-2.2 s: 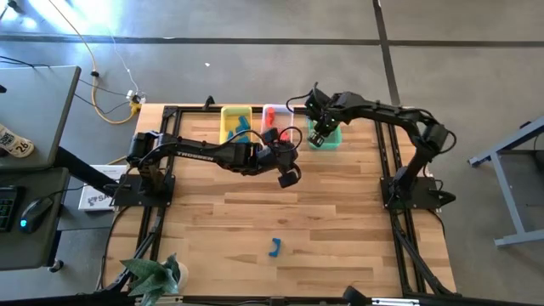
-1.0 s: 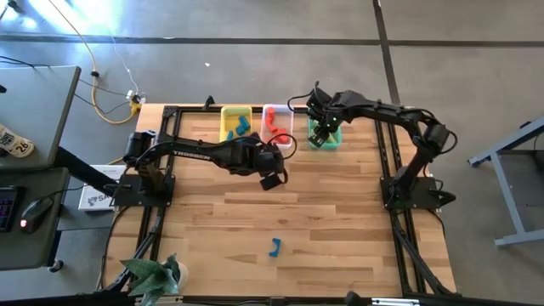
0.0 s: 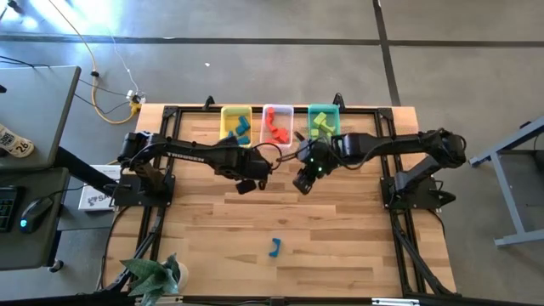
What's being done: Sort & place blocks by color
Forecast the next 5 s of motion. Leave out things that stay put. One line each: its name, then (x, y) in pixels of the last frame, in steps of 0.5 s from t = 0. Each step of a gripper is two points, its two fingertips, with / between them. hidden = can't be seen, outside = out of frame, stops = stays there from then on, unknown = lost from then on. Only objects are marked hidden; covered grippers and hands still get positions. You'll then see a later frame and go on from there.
robot's left gripper: (239, 158)/(241, 165) (232, 165)/(234, 173) (227, 177)/(230, 184) (224, 194)/(228, 200) (223, 198)/(229, 203) (226, 199)/(232, 204) (227, 198)/(233, 203) (227, 199)/(233, 204) (227, 200)/(232, 206) (231, 185)/(235, 192) (226, 154)/(230, 161)
robot's right gripper: (297, 178)/(301, 174) (296, 198)/(299, 193) (289, 211)/(290, 200) (294, 230)/(288, 219) (285, 246)/(277, 237) (284, 252)/(276, 245) (280, 255)/(272, 249) (279, 253)/(273, 247) (276, 248)/(275, 246) (269, 233)/(269, 232) (260, 212)/(260, 211)

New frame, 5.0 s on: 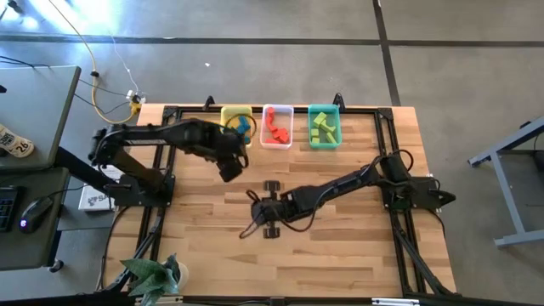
robot's left gripper: (225, 153)/(230, 159) (218, 130)/(223, 136) (208, 116)/(214, 121) (205, 114)/(212, 119) (207, 116)/(213, 120) (208, 118)/(214, 123) (211, 123)/(216, 128) (210, 132)/(214, 138) (210, 157)/(211, 164) (213, 175)/(213, 182) (215, 177)/(214, 184)
robot's right gripper: (259, 210)/(259, 209) (248, 175)/(248, 174) (242, 139)/(242, 138) (236, 126)/(237, 125) (235, 134)/(235, 133) (236, 133)/(238, 129) (240, 135)/(242, 131) (245, 151)/(247, 146) (244, 173)/(245, 168) (248, 188)/(249, 182) (263, 177)/(264, 170)

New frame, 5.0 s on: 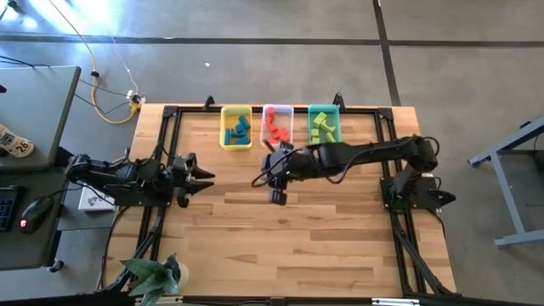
robot's right gripper: (262, 179)/(263, 172) (286, 149)/(287, 143) (315, 150)/(317, 145) (333, 158)/(334, 154) (339, 162)/(340, 158) stops

